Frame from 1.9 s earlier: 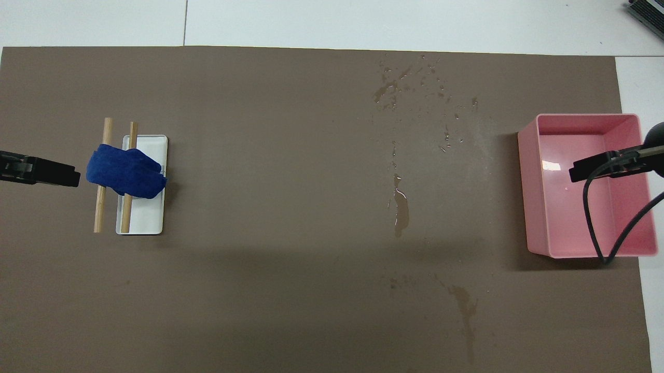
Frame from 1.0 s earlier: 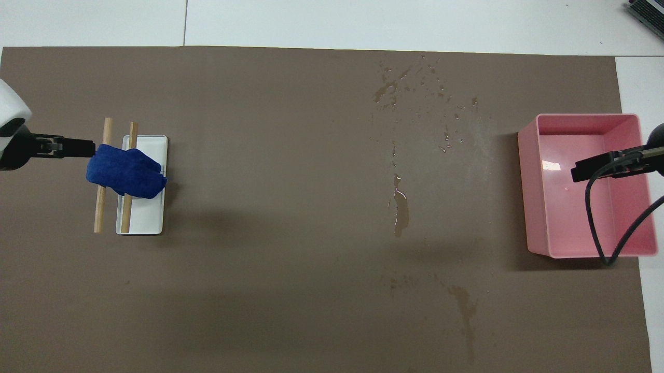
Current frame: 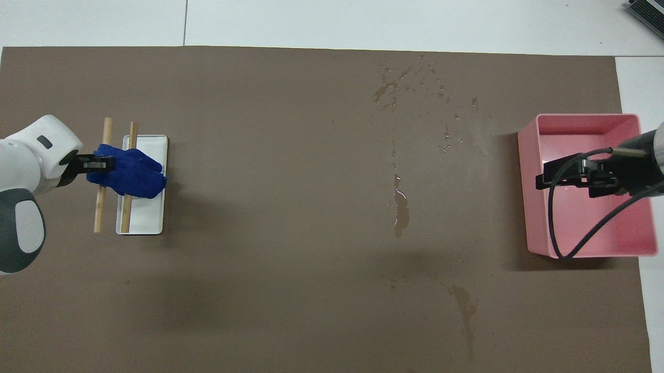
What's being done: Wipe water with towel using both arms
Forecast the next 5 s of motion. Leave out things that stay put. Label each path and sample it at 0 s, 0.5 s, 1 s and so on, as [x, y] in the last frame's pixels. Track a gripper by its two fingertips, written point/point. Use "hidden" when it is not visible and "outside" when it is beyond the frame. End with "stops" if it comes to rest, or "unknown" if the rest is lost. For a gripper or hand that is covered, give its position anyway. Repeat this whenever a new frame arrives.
blue towel: [126, 172] [126, 170] [117, 168] [214, 172] [301, 166] [363, 157] [399, 180] [407, 192] [423, 194] [428, 192] [428, 191]
robot's left gripper: [110, 159]/[84, 158] [101, 157]/[93, 157] [92, 150]/[87, 152] [183, 150]/[180, 156] [274, 145]/[274, 153] [344, 140]/[347, 148] [397, 175]/[399, 183] [402, 185]/[404, 192] [427, 189]/[428, 196] [428, 180]/[430, 188] [427, 178]/[430, 187]
robot's right gripper: [590, 190]/[540, 183] [582, 192]/[534, 180] [578, 193]/[530, 180] [579, 192]/[532, 179] [558, 197]/[516, 174] [481, 197]/[464, 146] [422, 213]/[408, 161] [430, 206]/[418, 153] [421, 203]/[411, 149] [413, 191]/[407, 166] [411, 183]/[409, 174]

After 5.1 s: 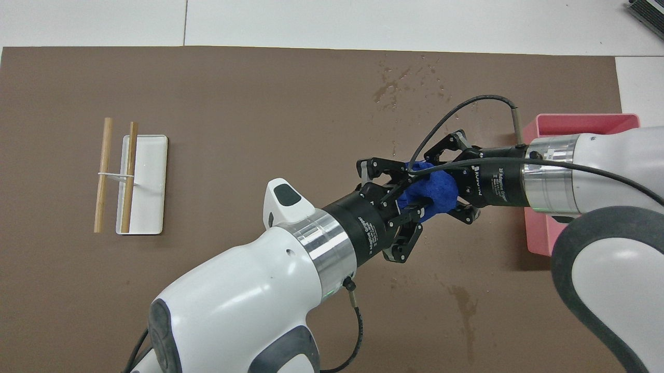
blue towel: [428, 192] [427, 203] [445, 216] [448, 210] [422, 200] [411, 201] [398, 205] [392, 212] [395, 223] [396, 239] [392, 253]
robot's left gripper: [424, 170]/[430, 190] [333, 95]/[339, 155] [257, 108]/[230, 150] [167, 149]/[115, 154] [78, 170]/[19, 167] [87, 184]/[28, 179] [86, 192]/[27, 186] stops
robot's right gripper: [411, 184]/[409, 174] [411, 196]/[408, 187] [432, 207]/[426, 201] [439, 208]/[432, 207] [414, 197]/[408, 196] [408, 197]/[402, 195] [388, 200]/[383, 197] [382, 209]/[377, 206] [388, 223]/[382, 220] [387, 242]/[382, 239] [381, 255]/[376, 252]

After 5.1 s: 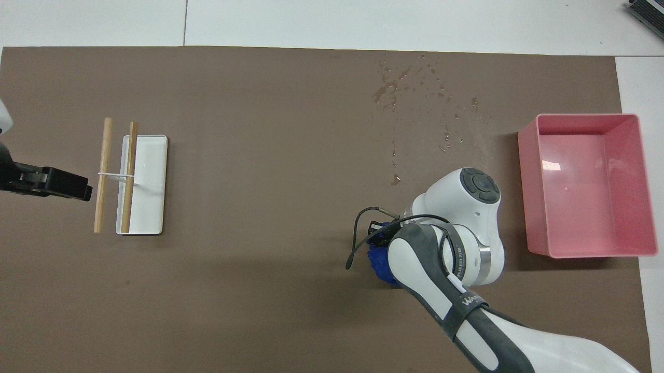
blue towel: [391, 255] [406, 232] [402, 212] [408, 187] [440, 160] [524, 158] [625, 183] [611, 196] [577, 207] [568, 210] [568, 210]
robot's right gripper: [382, 253]/[376, 250] [401, 220]/[396, 218] [395, 197]/[390, 195] [402, 171]/[397, 169] [438, 148]/[432, 147] [519, 152]/[512, 152] [626, 175]/[618, 176] [608, 192]/[602, 194] [629, 184]/[598, 193] outside/[623, 197] outside/[615, 221]

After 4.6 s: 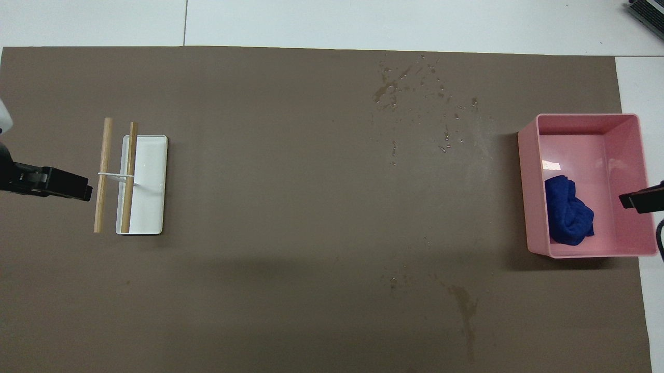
robot's right gripper: outside/[627, 201] outside/[609, 222] [649, 192]/[593, 212] [632, 170]/[575, 190] [630, 160]/[573, 179] [628, 169]/[571, 187] [632, 170]/[575, 186] [632, 170]/[575, 186] [624, 173]/[568, 187] stops

